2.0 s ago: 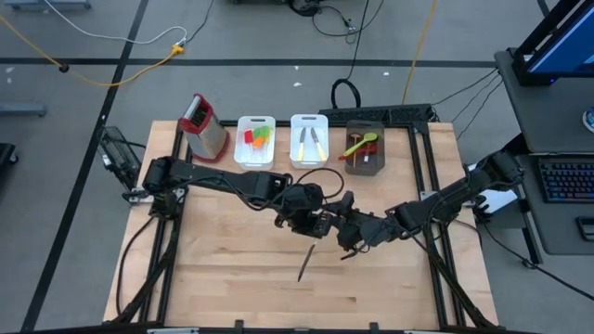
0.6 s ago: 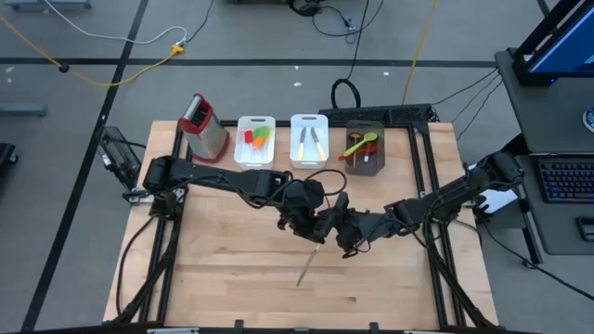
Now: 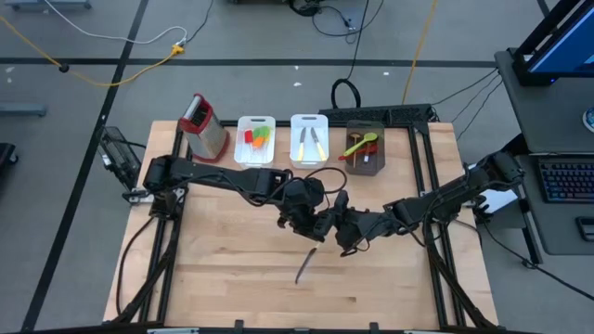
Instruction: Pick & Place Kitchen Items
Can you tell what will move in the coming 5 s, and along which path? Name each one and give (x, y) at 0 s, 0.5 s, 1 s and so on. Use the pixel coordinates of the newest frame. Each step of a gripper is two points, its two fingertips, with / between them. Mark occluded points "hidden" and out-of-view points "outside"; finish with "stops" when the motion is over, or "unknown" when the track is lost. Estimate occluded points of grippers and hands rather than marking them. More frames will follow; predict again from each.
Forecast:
knife with pale yellow handle: (313, 253) (314, 253) (313, 233) (312, 212) (311, 195) (313, 170) (310, 140) (318, 141) (318, 141) (313, 142) (311, 143)
robot's left gripper: (320, 238)/(322, 238) (318, 232)/(324, 234) (310, 218)/(320, 224) (298, 189)/(308, 196) (292, 177)/(303, 185) (247, 160)/(258, 168) (235, 171)/(243, 179) (241, 180)/(247, 190) stops
robot's right gripper: (319, 216)/(318, 215) (321, 216)/(320, 215) (326, 207)/(326, 206) (331, 189)/(331, 188) (335, 178)/(335, 177) (339, 174)/(339, 173) (322, 163)/(323, 162) (322, 174)/(323, 174) (310, 156)/(311, 157) (299, 153)/(299, 154) (299, 145)/(300, 148)

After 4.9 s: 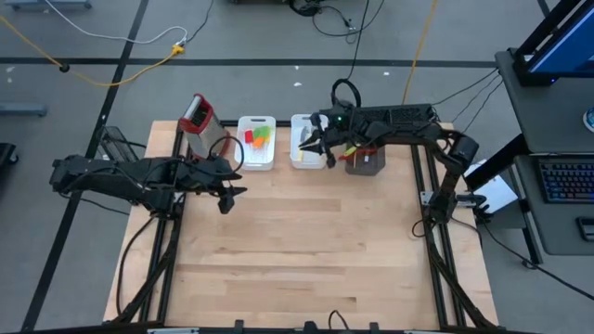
robot's left gripper: (242, 177)/(247, 188) (242, 177)/(247, 188) (242, 177)/(247, 188) (241, 175)/(247, 185) (247, 189)/(247, 201) (233, 181)/(231, 194) (231, 187)/(228, 199) (220, 179)/(218, 191) (231, 190)/(228, 202) stops
robot's right gripper: (298, 146)/(299, 148) (297, 141)/(299, 145) (292, 144)/(293, 149) (289, 143)/(289, 144) (312, 170)/(312, 170) (346, 184)/(346, 184) (370, 179)/(370, 179) (376, 182)/(376, 182) stops

